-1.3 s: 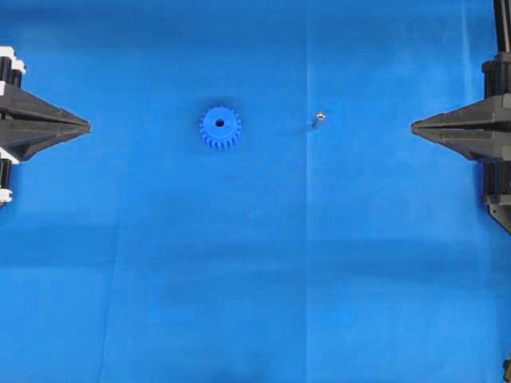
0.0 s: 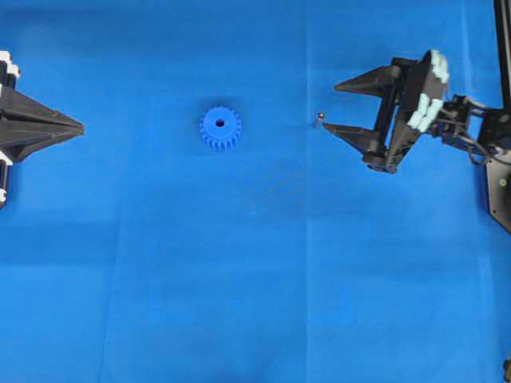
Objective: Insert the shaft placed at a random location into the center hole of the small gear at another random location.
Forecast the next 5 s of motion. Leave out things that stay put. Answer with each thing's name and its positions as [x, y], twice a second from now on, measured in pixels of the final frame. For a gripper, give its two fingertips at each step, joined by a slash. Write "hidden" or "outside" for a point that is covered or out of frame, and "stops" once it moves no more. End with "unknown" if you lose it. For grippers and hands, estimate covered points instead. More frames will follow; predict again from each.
small metal shaft: [319, 119] [319, 119] [319, 119] [319, 118] [320, 114] [305, 110] [257, 107] [222, 104] [215, 106] [216, 110] [214, 104]
robot's right gripper: [323, 121]/[337, 87] [309, 126]/[323, 94] [310, 121]/[313, 114] [310, 119]/[312, 116] [312, 111]/[313, 107] [305, 108]/[307, 104] [241, 106]/[243, 102] [204, 101]/[205, 97] [203, 108]/[205, 104] [203, 109]/[205, 105] [200, 100]/[202, 96]

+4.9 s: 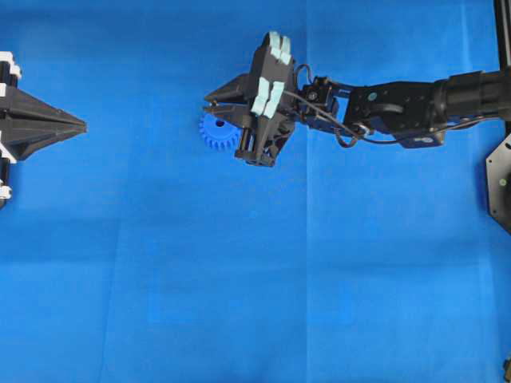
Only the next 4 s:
small metal shaft: [214, 105] [214, 109] [215, 115] stops
robot's right gripper: [201, 102]/[202, 98] [200, 106]/[201, 102] [202, 116]/[204, 112] [202, 112]/[203, 108] [202, 114]/[203, 109] [203, 117]/[204, 113] [201, 113]/[203, 109] [200, 110]/[201, 106] [203, 117]/[205, 113]

